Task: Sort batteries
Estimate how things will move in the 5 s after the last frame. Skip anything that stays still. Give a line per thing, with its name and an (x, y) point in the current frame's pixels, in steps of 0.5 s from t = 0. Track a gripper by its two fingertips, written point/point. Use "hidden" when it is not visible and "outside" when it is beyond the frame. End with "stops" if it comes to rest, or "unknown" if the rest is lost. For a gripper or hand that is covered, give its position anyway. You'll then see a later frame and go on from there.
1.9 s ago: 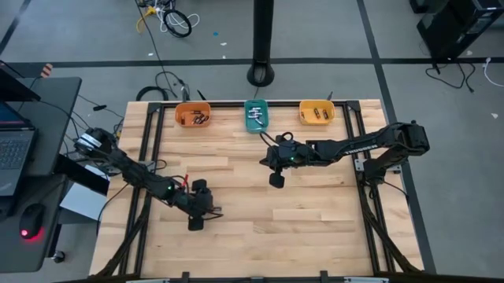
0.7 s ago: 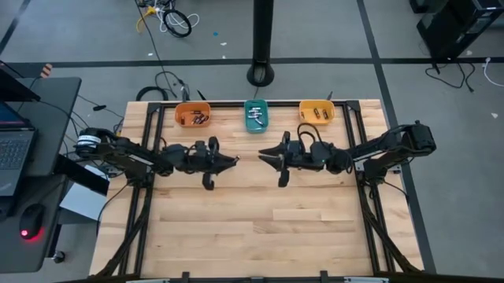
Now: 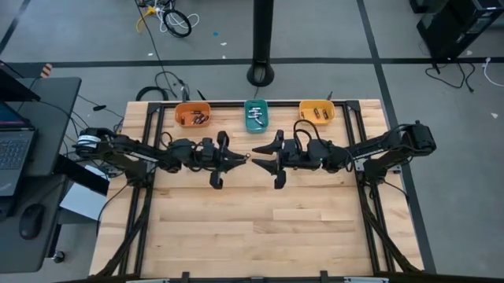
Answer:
black and copper battery: (247, 157) (251, 157) (253, 157) (254, 157) (261, 139) hidden hidden hidden hidden hidden (315, 114)
robot's left gripper: (246, 158)/(245, 160) (250, 158)/(250, 160) (254, 159)/(253, 161) (255, 157)/(255, 161) (256, 156)/(256, 161) (256, 156)/(256, 161) (257, 158)/(256, 163) (256, 158)/(256, 163) (256, 158)/(256, 162) (253, 155)/(253, 155) (233, 148)/(233, 148)
robot's right gripper: (252, 160)/(253, 150) (252, 162)/(252, 152) (252, 159)/(253, 154) (252, 159)/(253, 155) (257, 144)/(258, 141) (297, 104)/(299, 102) (307, 112)/(310, 111) (311, 114)/(313, 113) (310, 110)/(315, 108) (291, 113)/(291, 113) (282, 145)/(282, 145)

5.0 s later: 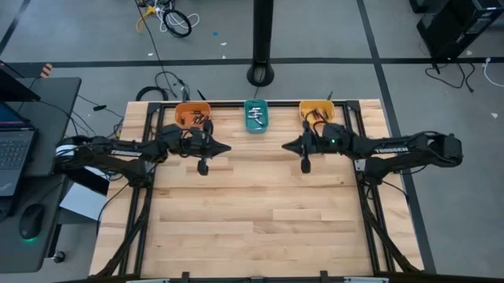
robot's left gripper: (233, 148)/(233, 148) (212, 148)/(212, 148) (205, 150)/(205, 150) (200, 148)/(200, 148) (194, 148)/(194, 148) (193, 145)/(193, 145) (194, 144)/(194, 144) stops
robot's right gripper: (282, 145)/(282, 145) (290, 156)/(290, 156) (299, 160)/(299, 160) (307, 169)/(307, 169) (313, 171)/(313, 171) (311, 161)/(311, 161) (311, 156)/(311, 156) stops

